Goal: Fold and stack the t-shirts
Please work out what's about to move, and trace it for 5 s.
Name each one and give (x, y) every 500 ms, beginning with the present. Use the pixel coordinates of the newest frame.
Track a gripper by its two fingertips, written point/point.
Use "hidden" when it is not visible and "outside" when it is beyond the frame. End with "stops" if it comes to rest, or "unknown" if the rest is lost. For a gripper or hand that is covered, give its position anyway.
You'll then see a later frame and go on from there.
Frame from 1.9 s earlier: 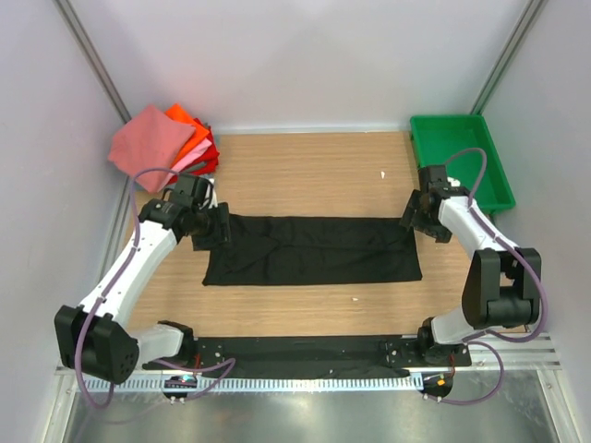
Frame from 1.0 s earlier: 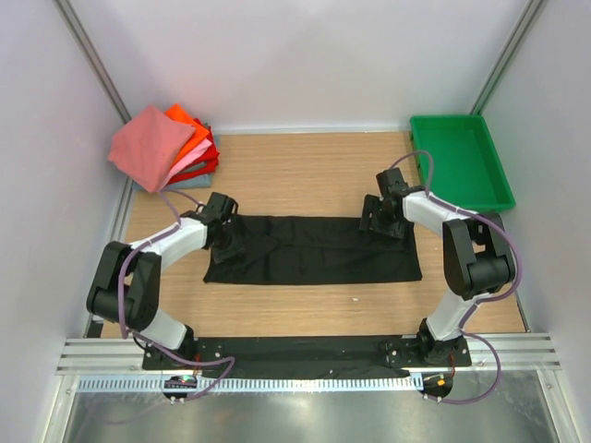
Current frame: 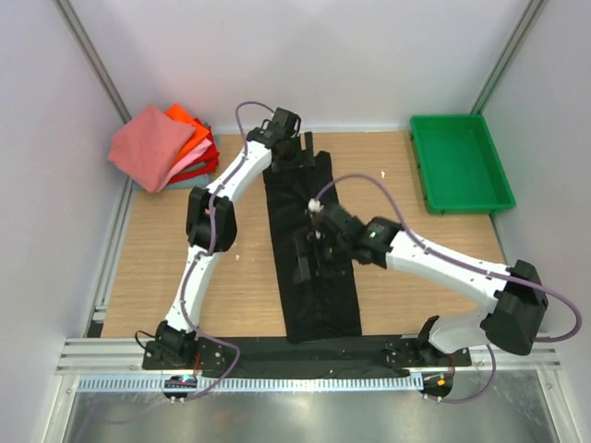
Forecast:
black t-shirt: (311, 247) (311, 248) (311, 248) (312, 245) (315, 234) stops
robot's left gripper: (290, 171)/(314, 167) (239, 180)/(269, 176) (186, 240)/(220, 241) (186, 251)/(220, 251) (204, 253)/(236, 251) (226, 276)/(253, 270) (257, 304)/(281, 300) (282, 314)/(297, 312) (287, 317)/(296, 316) (290, 316)/(290, 316) (286, 314)/(287, 314)
robot's right gripper: (296, 279)/(325, 275) (317, 192)/(344, 194) (322, 172)/(343, 175) (319, 170)/(321, 170) (330, 160)/(331, 160) (336, 159)/(362, 168) (360, 248)/(388, 258) (350, 297)/(376, 306) (349, 306)/(368, 313) (358, 311)/(358, 311) (356, 307)/(356, 308)

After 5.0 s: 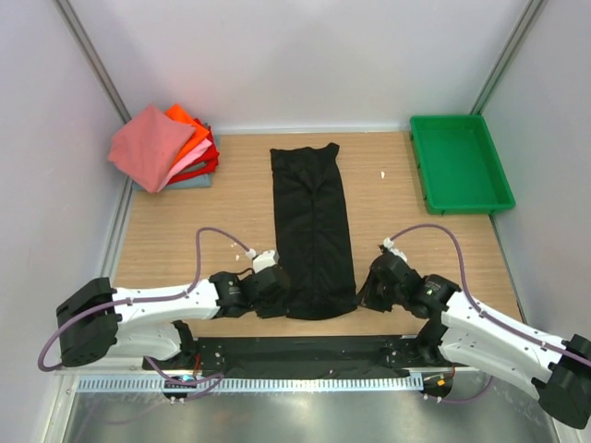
black t-shirt: (314, 233) (310, 217) (311, 207) (311, 204) stops
robot's left gripper: (288, 310)/(288, 310) (285, 276)/(285, 276) (284, 237)/(285, 236) (282, 217)/(283, 217) (281, 211)/(281, 211) (262, 178)/(283, 173) (271, 235)/(287, 232) (268, 244)/(285, 241) (262, 253)/(279, 249) (263, 262)/(279, 256) (269, 259)/(284, 253)
robot's right gripper: (354, 302)/(354, 302) (343, 262)/(344, 262) (348, 224)/(349, 224) (344, 207)/(345, 207) (338, 202)/(344, 203) (339, 170)/(362, 176) (318, 214)/(325, 216) (306, 186)/(313, 187) (329, 188)/(353, 192) (342, 248)/(363, 256) (340, 246)/(355, 252)

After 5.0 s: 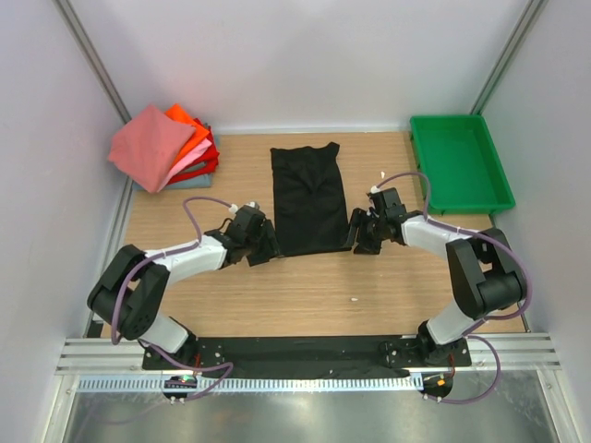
black t-shirt: (310, 201) (310, 201) (313, 211) (317, 227) (319, 232) (319, 231) (320, 225) (320, 225) (321, 225) (324, 226) (314, 218)
robot's left gripper: (270, 258)/(284, 253) (278, 254)/(282, 253) (281, 258)/(281, 258) (282, 282)/(282, 282) (277, 259)/(278, 259) (275, 223)/(275, 223) (272, 174)/(293, 165) (260, 210)/(279, 201) (274, 214)/(290, 205) (303, 210)/(303, 210) (296, 197)/(296, 197)
robot's right gripper: (340, 245)/(354, 251) (342, 244)/(349, 247) (348, 253)/(348, 253) (358, 271)/(358, 272) (364, 263)/(365, 263) (360, 231)/(361, 231) (349, 170)/(372, 181) (360, 216)/(382, 227) (350, 257)/(369, 265) (350, 251)/(368, 259) (351, 252)/(369, 258)

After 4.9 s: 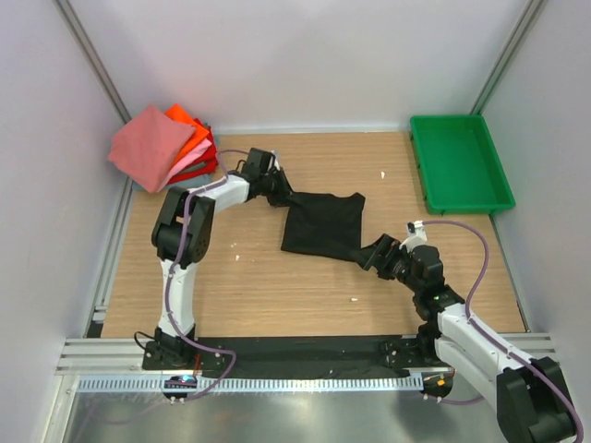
black t-shirt: (323, 225) (284, 195) (247, 158) (228, 117) (195, 99) (167, 89) (162, 79) (159, 121) (155, 123) (158, 128) (158, 145)
robot's left gripper: (300, 203)/(300, 203) (272, 169)/(272, 169) (248, 130)/(248, 130) (220, 87)/(220, 87) (190, 67)/(190, 67) (155, 57)/(155, 56) (141, 44)/(141, 44) (136, 91)/(137, 91) (126, 98)/(126, 98) (134, 91)/(134, 90) (128, 144)/(128, 142)

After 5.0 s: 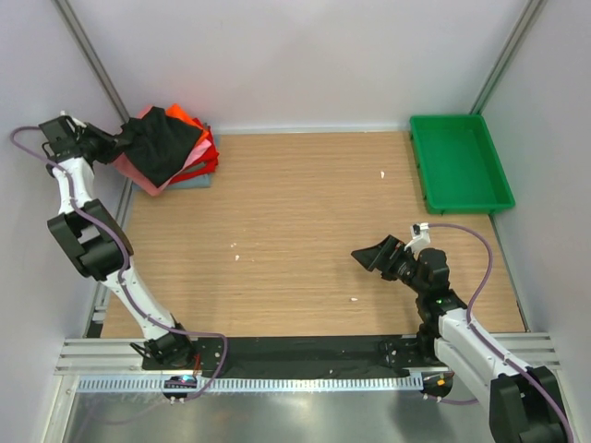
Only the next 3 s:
robot's left gripper: (128, 144)/(128, 142) (118, 162)/(122, 156) (107, 184)/(124, 158) (73, 216)/(83, 181) (133, 240)/(160, 217) (170, 257)/(200, 243) (170, 247)/(200, 237)

